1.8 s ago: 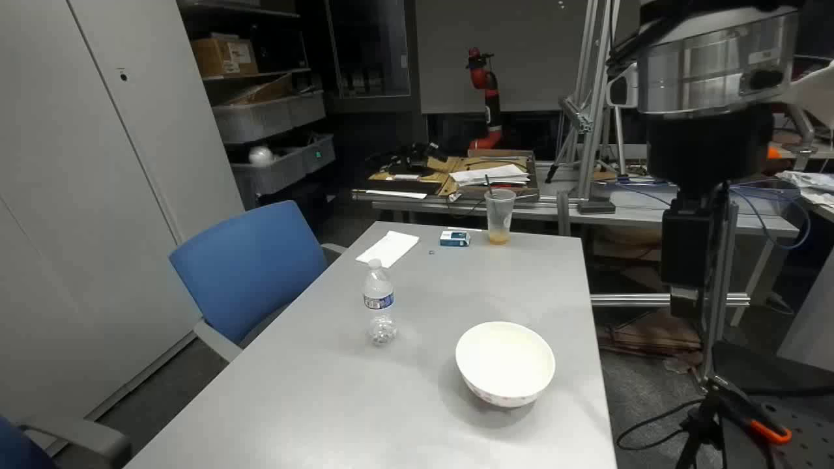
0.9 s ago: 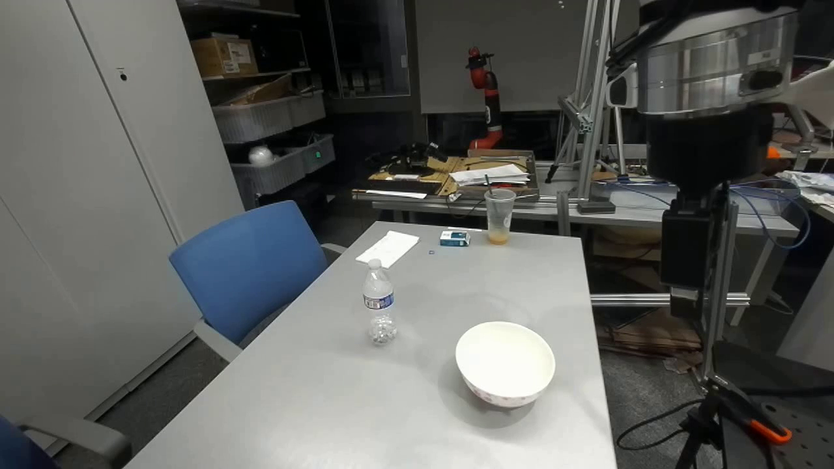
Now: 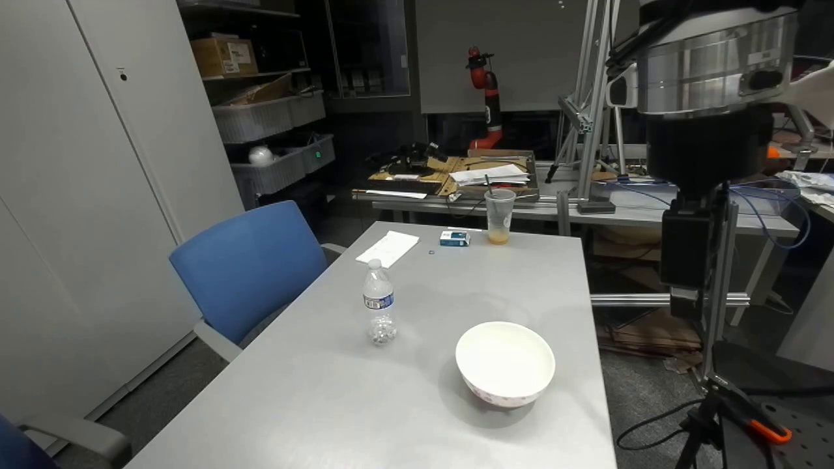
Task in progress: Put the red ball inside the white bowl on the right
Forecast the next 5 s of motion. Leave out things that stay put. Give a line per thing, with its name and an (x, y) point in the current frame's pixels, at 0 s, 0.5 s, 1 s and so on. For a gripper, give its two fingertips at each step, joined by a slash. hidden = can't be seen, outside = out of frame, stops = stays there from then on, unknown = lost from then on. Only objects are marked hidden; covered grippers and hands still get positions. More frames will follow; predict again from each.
gripper: (701, 263)/(685, 310) (701, 263)/(685, 310) (701, 263)/(685, 310) (674, 262)/(655, 307) (615, 289)/(600, 340) (600, 315)/(590, 375) (599, 316)/(591, 376) (562, 355)/(559, 421) (539, 415)/outside (536, 425)/outside (537, 436)/outside

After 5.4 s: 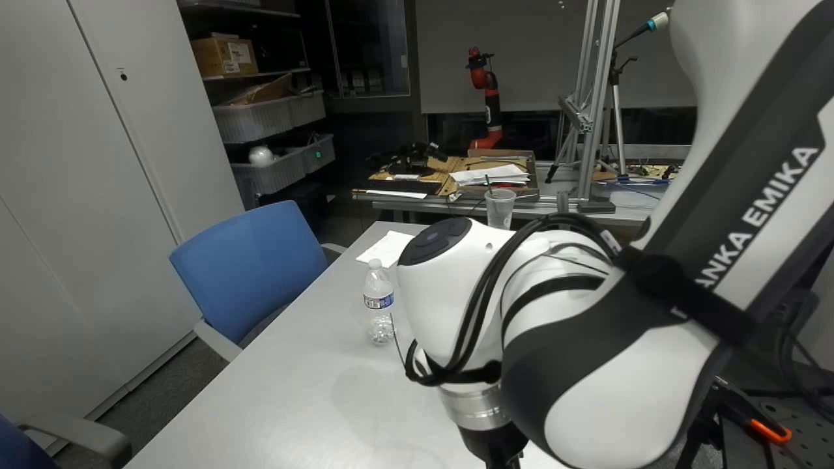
gripper: (515, 457)/outside outside outside outside outside outside outside outside outside outside (521, 425)/(524, 457)

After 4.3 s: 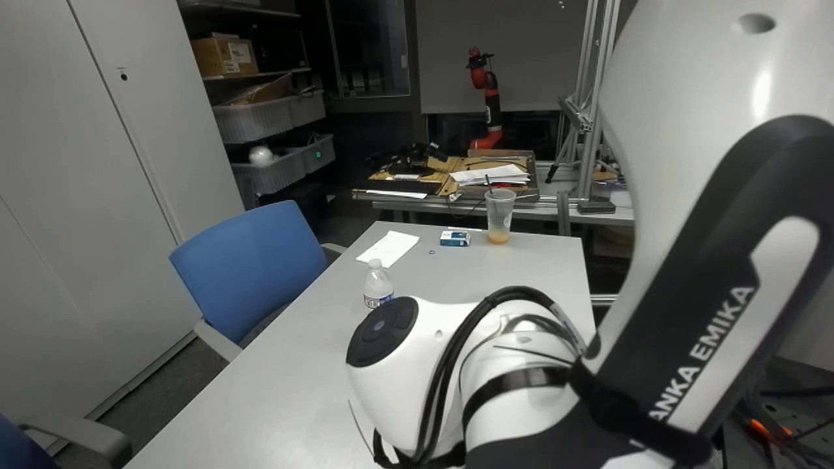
red ball: hidden hidden (526, 379) (525, 373) (519, 357) (506, 333) (498, 334) (500, 344) (505, 358) (508, 368) (506, 367)
gripper: outside (519, 455)/outside (526, 380)/(525, 407) (529, 372)/(528, 397) (523, 352)/(519, 374) (509, 326)/(500, 343) (503, 333)/(492, 348) (507, 344)/(495, 357) (514, 359)/(502, 372) (515, 367)/(503, 380) (519, 358)/(495, 383)

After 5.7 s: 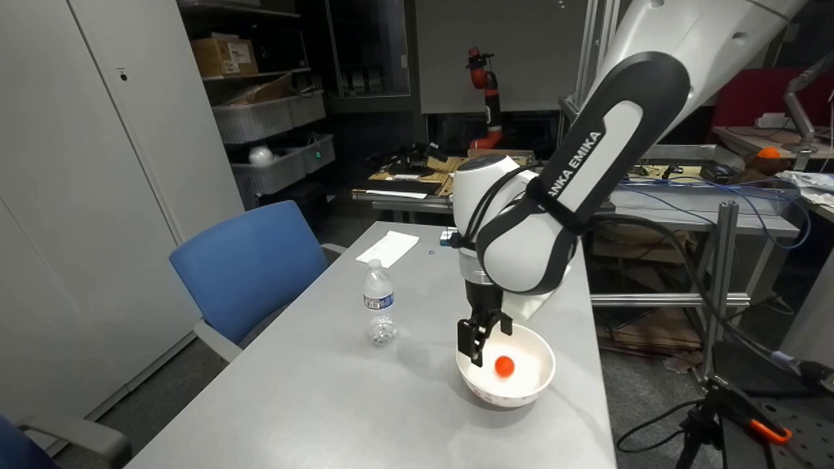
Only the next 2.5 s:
gripper: (506, 334)/(480, 363) (516, 323)/(492, 358) (537, 320)/(516, 360) (545, 321)/(525, 363) stops

